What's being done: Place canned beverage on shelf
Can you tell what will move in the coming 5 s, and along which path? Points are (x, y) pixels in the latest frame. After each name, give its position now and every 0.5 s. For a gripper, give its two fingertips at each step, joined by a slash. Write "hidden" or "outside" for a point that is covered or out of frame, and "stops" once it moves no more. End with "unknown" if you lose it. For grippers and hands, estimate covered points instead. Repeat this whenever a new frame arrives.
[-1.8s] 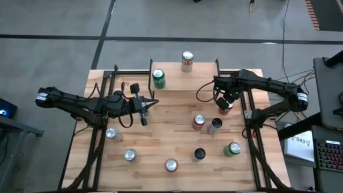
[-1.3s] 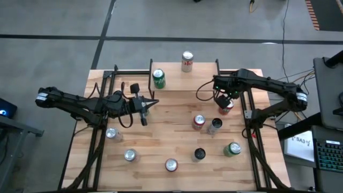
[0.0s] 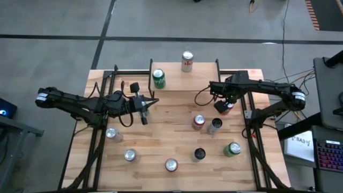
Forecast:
red soda can: (226, 108) (226, 108) (225, 107) (225, 107) (224, 107) (224, 107) (224, 106) (226, 104) (224, 103) (215, 102) (202, 89)
robot's right gripper: (225, 106)/(233, 100) (223, 107)/(231, 100) (221, 107)/(229, 101) (219, 107)/(227, 101) (219, 107)/(227, 101) (219, 107)/(227, 101) (219, 106)/(226, 101) (220, 103)/(227, 98) (222, 100)/(230, 95) (213, 99)/(219, 94) (197, 86)/(202, 80)

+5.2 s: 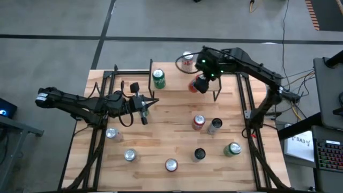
red soda can: (197, 84) (199, 80) (201, 75) stops
robot's right gripper: (198, 84)/(203, 76) (197, 81)/(202, 73) (200, 76)/(205, 68) (200, 74)/(206, 66) (199, 75)/(205, 67) (199, 76)/(205, 67) (199, 75)/(206, 65) (197, 67)/(205, 57) (187, 76)/(191, 68) (190, 82)/(190, 80) (188, 88)/(188, 88)

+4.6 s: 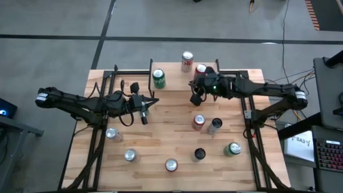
robot's right gripper: (189, 84)/(189, 83) (190, 86)/(191, 86) (195, 78)/(196, 78) (199, 73)/(199, 73) (201, 71)/(201, 71) (199, 62)/(199, 62) (207, 59)/(207, 58) (204, 64)/(204, 63) (206, 62)/(206, 62) (210, 60)/(210, 60) (210, 59)/(210, 59)

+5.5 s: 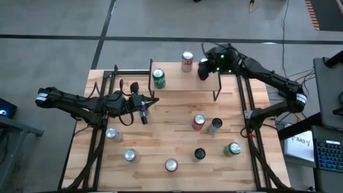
red soda can: (204, 68) (204, 68) (206, 67) (207, 66) (209, 65) (209, 65) stops
robot's right gripper: (198, 65)/(198, 65) (198, 65)/(198, 65) (201, 64)/(201, 64) (204, 62)/(204, 62) (205, 61)/(206, 61) (205, 60)/(206, 60) (203, 58)/(203, 58) (205, 57)/(205, 57) (203, 62)/(204, 61) (213, 67)/(214, 67) (212, 63)/(212, 63)

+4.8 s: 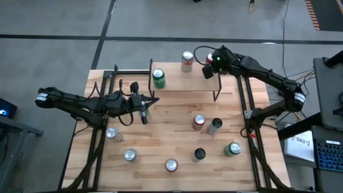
green soda can: (159, 79) (159, 79) (159, 79) (159, 79) (159, 79) (158, 74) (158, 72) (158, 72) (158, 70) stops
robot's left gripper: (159, 98)/(159, 98) (159, 99)/(159, 99) (158, 99)/(158, 99) (158, 93)/(158, 93) (160, 83)/(160, 83) (159, 76)/(159, 76) (162, 85)/(162, 85) (159, 80)/(159, 80) (157, 75)/(157, 75) (157, 76)/(157, 76) (161, 75)/(161, 75)
robot's right gripper: (212, 64)/(212, 64) (211, 64)/(211, 64) (205, 73)/(206, 73) (204, 86)/(204, 86) (207, 89)/(207, 89) (207, 91)/(207, 91) stops

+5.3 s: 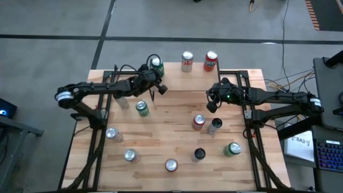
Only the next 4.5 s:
robot's left gripper: (162, 74)/(162, 74) (162, 70)/(162, 70) (162, 70)/(162, 70) (154, 70)/(154, 70) (156, 70)/(156, 70) (156, 71)/(156, 71) (155, 78)/(155, 78) (159, 84)/(159, 84) (160, 76)/(160, 76) (159, 72)/(159, 72)
robot's right gripper: (206, 93)/(206, 92) (206, 93)/(206, 92) (206, 93)/(206, 92) (206, 93)/(206, 92) (206, 93)/(206, 93) (206, 93)/(206, 92) (205, 96)/(205, 96) (201, 101)/(201, 101) stops

